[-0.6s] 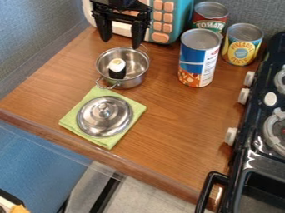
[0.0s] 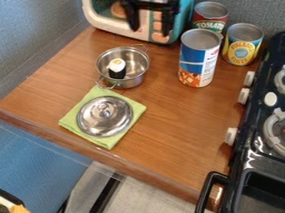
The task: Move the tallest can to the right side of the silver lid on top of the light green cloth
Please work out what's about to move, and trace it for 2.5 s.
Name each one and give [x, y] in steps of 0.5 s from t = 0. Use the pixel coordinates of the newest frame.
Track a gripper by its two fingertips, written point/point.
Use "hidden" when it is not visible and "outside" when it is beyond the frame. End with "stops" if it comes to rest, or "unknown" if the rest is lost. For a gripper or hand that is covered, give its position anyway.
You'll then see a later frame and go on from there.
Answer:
tall blue and white can: [199, 58] [199, 58] [199, 58] [189, 70] [179, 83] [167, 99]
black robot gripper: [135, 31]/[166, 36] [175, 16]/[208, 20] [188, 35]/[221, 39] [181, 46]/[213, 55] [175, 58]/[205, 71] [164, 75]/[194, 91]

